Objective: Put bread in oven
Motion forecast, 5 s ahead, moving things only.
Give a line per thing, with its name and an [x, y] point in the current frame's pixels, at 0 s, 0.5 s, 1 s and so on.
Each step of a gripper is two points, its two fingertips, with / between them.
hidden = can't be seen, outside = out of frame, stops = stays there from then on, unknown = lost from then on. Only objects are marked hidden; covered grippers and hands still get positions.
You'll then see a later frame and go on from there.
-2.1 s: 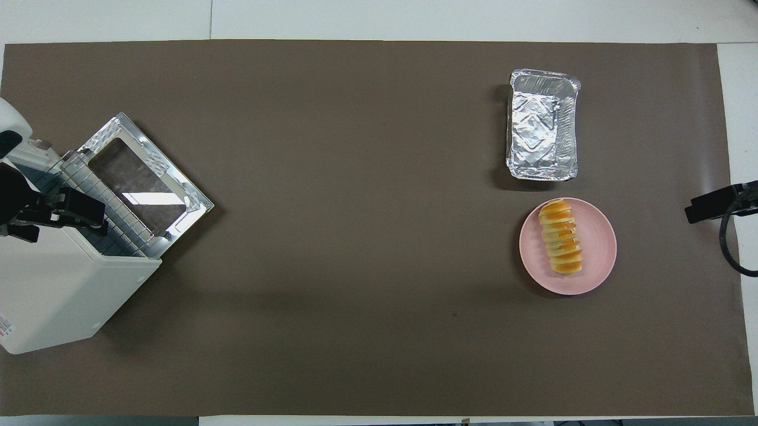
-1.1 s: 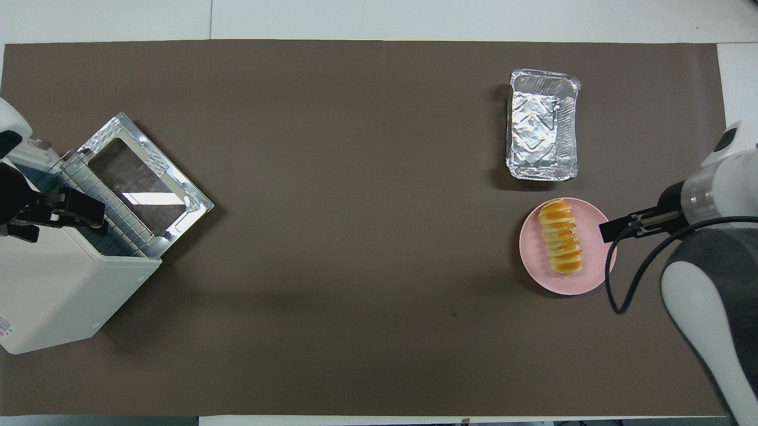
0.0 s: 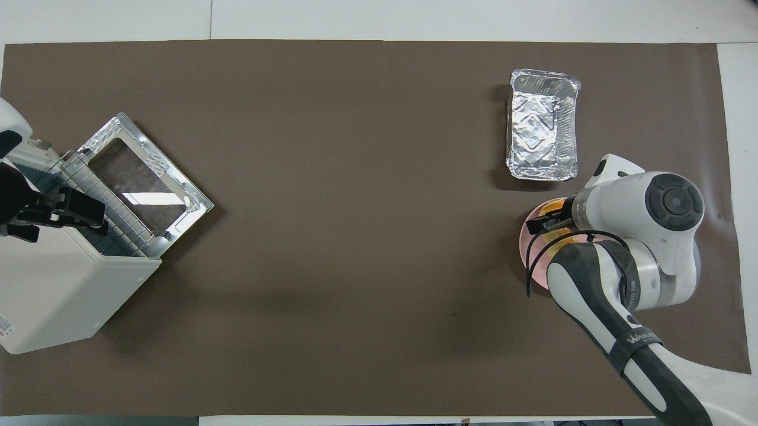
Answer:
golden ridged bread roll: [561, 237] [561, 237] [567, 232] [582, 207] [569, 158] [540, 123] stops
robot's left gripper: [100, 228]/[34, 234] [100, 228]/[34, 234] [100, 228]/[34, 234] [100, 228]/[34, 234] [100, 228]/[34, 234] [100, 228]/[34, 234] [100, 228]/[34, 234] [100, 228]/[34, 234] [106, 228]/[40, 234] [159, 206]/[94, 213] [195, 206]/[132, 214]
robot's right gripper: [574, 209]/[534, 223] [567, 211]/[539, 220] [557, 215]/[550, 218] [580, 183]/[575, 185] [561, 126]/[556, 127] [538, 97]/[534, 98] [536, 99]/[532, 99] [542, 106]/[527, 106] [575, 96]/[535, 97] [592, 107]/[553, 111] [570, 116]/[554, 119]

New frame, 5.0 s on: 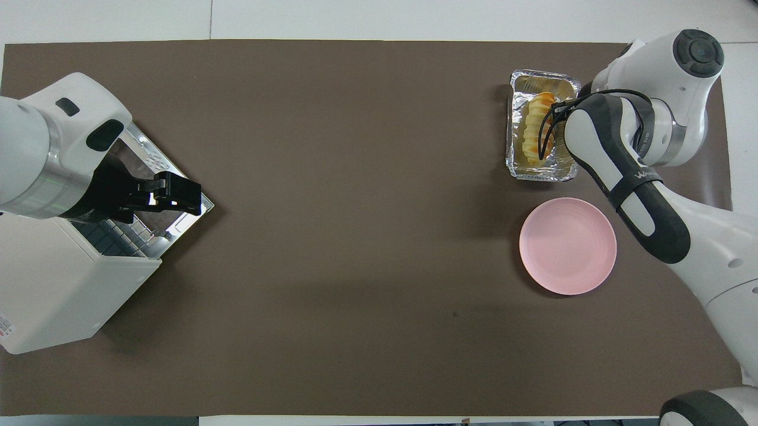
golden ridged bread roll: [539, 128] [532, 132] [515, 139] [427, 156] [349, 188] [333, 202] [332, 209] [332, 213] [332, 213] hidden hidden
aluminium foil tray: [542, 124] [541, 130] [521, 137] [429, 152] [350, 184] [332, 199] [332, 206] stops
robot's left gripper: [194, 206]/[131, 214] [198, 196]/[136, 209] [263, 186]/[205, 197] [286, 174]/[228, 187] [285, 172]/[228, 187] [278, 166]/[222, 182] [279, 164]/[224, 180] [288, 159]/[235, 175] [342, 176]/[293, 185] [389, 204]/[346, 209] [378, 212]/[353, 214]
robot's right gripper: [571, 116]/[553, 119] [562, 118]/[561, 119] [563, 116]/[562, 116] [439, 143]/[438, 143] [383, 174]/[382, 174] [366, 190]/[365, 190] [366, 202]/[350, 201] [417, 185]/[374, 176] [507, 143]/[462, 138] [635, 133]/[585, 141] [719, 170]/[658, 184]

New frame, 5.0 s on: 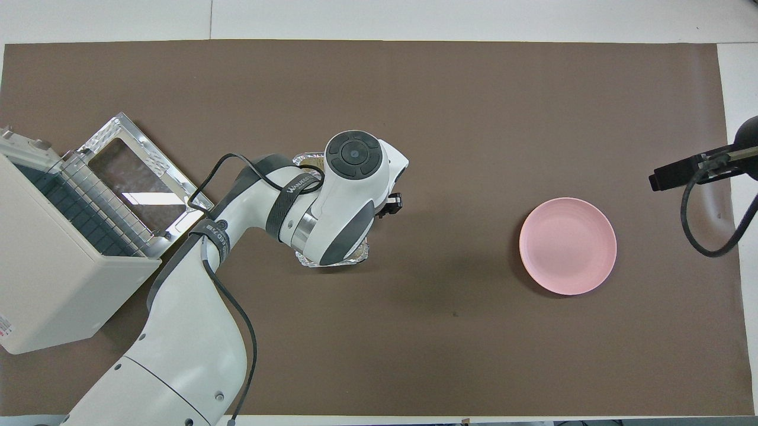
golden ridged bread roll: hidden hidden [215, 192] [106, 196] [89, 215] [83, 218] stops
aluminium foil tray: [332, 209] [293, 200] [209, 192] [98, 194] [84, 205] [78, 207] stops
robot's left gripper: [379, 211]/[352, 214] [359, 211]/[358, 211] [240, 160]/[239, 160] [119, 168]/[118, 169] [115, 197]/[114, 197] [107, 208]/[106, 209] [115, 198]/[92, 211] [90, 164]/[32, 187] [38, 224]/outside [75, 231]/[8, 233] [76, 228]/[11, 226]
robot's right gripper: [718, 169]/[657, 183] [724, 188]/[664, 201] [749, 189]/[683, 204] [757, 184]/[690, 199] outside/[693, 197] [754, 179]/[688, 192] stops

